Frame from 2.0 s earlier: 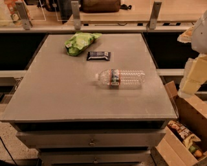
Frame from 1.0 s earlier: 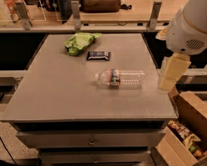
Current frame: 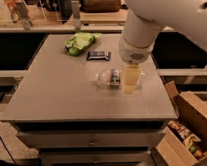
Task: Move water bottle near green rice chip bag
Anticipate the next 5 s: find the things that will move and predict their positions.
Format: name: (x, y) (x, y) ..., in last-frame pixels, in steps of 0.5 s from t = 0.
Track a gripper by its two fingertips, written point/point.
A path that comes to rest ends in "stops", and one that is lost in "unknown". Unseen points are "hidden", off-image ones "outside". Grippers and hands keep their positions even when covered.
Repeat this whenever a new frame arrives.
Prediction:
clear plastic water bottle: (122, 77) (122, 77) (122, 77) (122, 77) (122, 77) (122, 76) (122, 77) (121, 74) (118, 65) (119, 55) (119, 46)
robot gripper: (128, 96)/(125, 42) (128, 97)/(126, 47) (128, 98)/(126, 52) (128, 97)/(127, 57) (129, 91)/(129, 61) (131, 86)/(130, 65) (131, 85)/(130, 67) (129, 82)/(129, 65) (126, 73)/(126, 57) (126, 63)/(126, 48) (126, 54)/(126, 40)

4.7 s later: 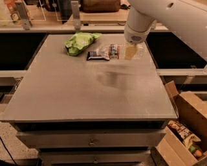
clear plastic water bottle: (121, 52) (119, 43) (115, 37) (112, 34) (108, 36) (108, 37) (108, 39) (108, 40) (111, 40) stops
robot gripper: (127, 60)/(127, 45) (125, 51)/(125, 37) (120, 46)/(122, 33) (116, 43)/(118, 31) (112, 44)/(115, 33) (112, 46)/(114, 35) (112, 47)/(114, 36) (113, 48)/(114, 37) (116, 47)/(117, 37) stops

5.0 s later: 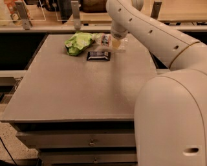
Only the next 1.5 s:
robot gripper: (115, 49)/(116, 37) (113, 55)/(115, 34) (112, 57)/(115, 33) (115, 55)/(118, 31)

